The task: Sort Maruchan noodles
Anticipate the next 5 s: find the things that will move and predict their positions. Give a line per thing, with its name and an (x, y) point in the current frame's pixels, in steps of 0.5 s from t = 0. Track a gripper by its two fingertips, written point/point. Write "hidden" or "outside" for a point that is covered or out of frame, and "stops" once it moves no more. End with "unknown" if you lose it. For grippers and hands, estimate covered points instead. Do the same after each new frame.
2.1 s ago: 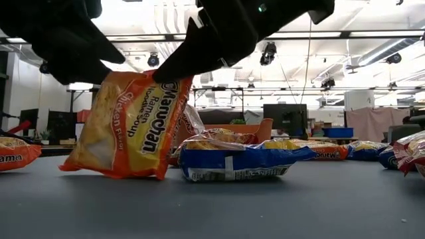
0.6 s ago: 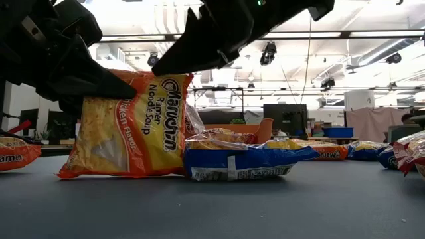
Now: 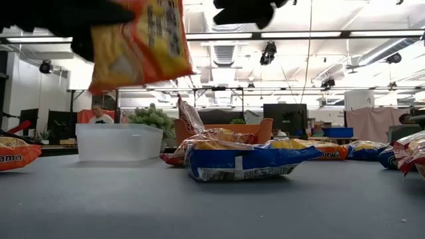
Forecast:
orange chicken ramen packet: (139, 39) (129, 58) (134, 81) (137, 99) (136, 108) (134, 116) (132, 124) (131, 131) stops
robot's left gripper: (138, 24)/(135, 17) (129, 44)/(129, 45) (136, 75)/(136, 76) (139, 84)/(140, 86) (137, 95)/(138, 96) (137, 107)/(138, 109) (133, 103)/(137, 107) (137, 91)/(139, 94) (122, 103)/(125, 101) (157, 51)/(157, 47) (177, 34)/(177, 30)
robot's right gripper: (215, 9)/(215, 23) outside/(241, 11) outside/(240, 12) outside/(241, 13) outside/(241, 13) outside/(241, 13) outside/(241, 13) outside/(241, 16) (249, 12)/(245, 27) (290, 67)/(293, 78) (360, 118)/(370, 116)

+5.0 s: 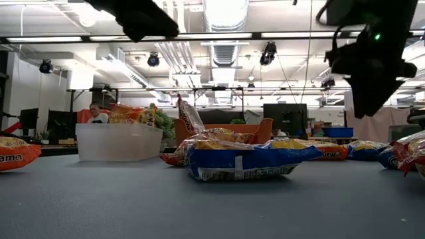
blue ramen packet: (369, 151) (369, 151) (368, 151) (363, 151) (361, 151) (361, 151) (361, 151) (360, 151) (355, 152) (350, 153) (349, 153)
orange ramen packet: (315, 150) (315, 150) (315, 150) (311, 150) (309, 150) (309, 150) (309, 150) (308, 150) (304, 149) (300, 148) (299, 148)
orange plastic bin: (223, 139) (223, 139) (223, 139) (223, 139) (223, 139) (223, 139) (223, 139) (221, 139) (212, 139) (204, 139) (202, 139)
red and white ramen packet: (193, 125) (193, 125) (193, 125) (193, 125) (193, 125) (193, 125) (193, 125) (192, 126) (184, 126) (176, 127) (175, 127)
robot's left gripper: (177, 34)/(177, 30) (185, 33)/(186, 30) (188, 27)/(188, 24) (190, 20)/(191, 17) (190, 20)/(191, 17) (190, 20)/(191, 17) (190, 20)/(191, 17) (190, 20)/(191, 17) (190, 20)/(191, 17) (204, 26)/(205, 23) (244, 40)/(246, 36)
robot's right gripper: (360, 118)/(370, 116) (349, 140)/(360, 138) (354, 151)/(367, 148) (337, 140)/(349, 138) (344, 138)/(354, 135) (341, 139)/(350, 135) (325, 134)/(328, 134) (353, 136)/(354, 135) (340, 152)/(340, 152) (341, 146)/(341, 146) (375, 121)/(375, 121)

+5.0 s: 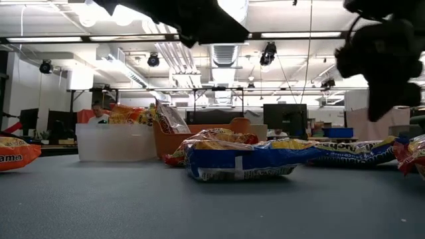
blue ramen packet: (349, 153) (341, 154) (344, 155) (345, 155) (345, 155) (345, 155) (345, 155) (344, 155) (339, 140) (334, 125) (329, 110)
robot's left gripper: (244, 40)/(246, 36) (287, 61)/(292, 59) (300, 86)/(306, 85) (318, 106)/(325, 107) (319, 124)/(326, 126) (317, 127)/(324, 130) (317, 142)/(324, 145) (314, 153)/(321, 156) (315, 155)/(319, 157) (316, 152)/(319, 154) (319, 85)/(322, 86)
robot's right gripper: (375, 121)/(375, 121) (390, 153)/(390, 153) (384, 135)/(384, 135) (373, 118)/(373, 119) (358, 122)/(363, 129) (346, 132)/(355, 146) (345, 140)/(353, 153) (341, 141)/(346, 162) (331, 131)/(332, 150) (332, 134)/(332, 138) (330, 96)/(330, 101)

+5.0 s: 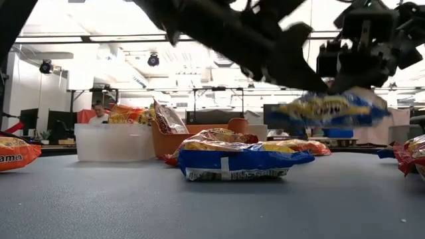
blue ramen packet: (329, 110) (307, 77) (286, 58) (271, 45) (256, 21) (242, 10) (233, 15) (230, 17) (224, 19) (224, 23) (224, 23)
robot's left gripper: (319, 85)/(322, 86) (281, 21)/(283, 22) outside (206, 9)/(208, 6) (213, 24)/(216, 11) (227, 26)/(231, 11) (228, 23)/(232, 10) (226, 20)/(227, 16) (210, 17)/(210, 14) (214, 26)/(214, 23) (214, 25)/(214, 22)
robot's right gripper: (330, 96)/(330, 101) (311, 57)/(310, 61) (283, 50)/(284, 53) (271, 34)/(272, 36) (263, 8)/(263, 11) outside (239, 1)/(240, 4) (239, 1)/(240, 12) outside/(257, 11) outside/(241, 8) outside/(221, 12)

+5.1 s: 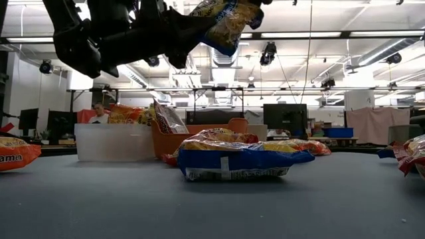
blue ramen packet: (224, 23) (232, 32) (240, 40) (245, 59) (248, 90) (252, 107) (252, 112) (253, 118) (254, 124) (255, 128) (255, 128)
robot's left gripper: (214, 25)/(214, 22) (213, 22)/(212, 15) (196, 35)/(200, 29) (174, 31)/(182, 30) (173, 31)/(181, 32) (175, 37)/(183, 39) stops
robot's right gripper: outside/(221, 13) (224, 1)/(223, 6) (235, 22)/(236, 25) (241, 53)/(243, 55) (238, 89)/(241, 90) (242, 100)/(245, 101) (245, 104)/(247, 104) (249, 117)/(252, 116) (248, 121)/(256, 120) (251, 118)/(262, 117) (253, 91)/(263, 90)

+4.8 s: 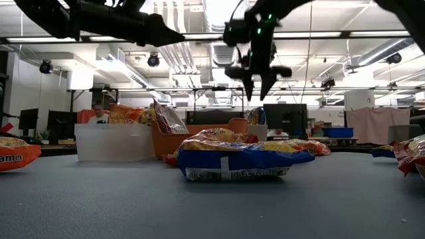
orange ramen packet: (299, 148) (299, 148) (299, 148) (299, 148) (300, 148) (306, 150) (315, 153) stops
robot's left gripper: (175, 38)/(183, 40) (177, 43)/(185, 44) (180, 38)/(187, 34) (183, 33)/(189, 23) (192, 27)/(199, 16) (206, 26)/(214, 15) (234, 42)/(244, 34) (260, 72)/(272, 68) (289, 106)/(300, 106) (291, 144)/(292, 144) (287, 149)/(287, 149)
robot's right gripper: (250, 100)/(260, 100) (260, 86)/(267, 87) (276, 101)/(281, 105) (276, 129)/(277, 129) (270, 149)/(270, 149) (297, 145)/(297, 145) (309, 102)/(309, 102) (325, 106)/(325, 106) (325, 123)/(325, 123) (325, 126)/(330, 137) (311, 129)/(324, 151)

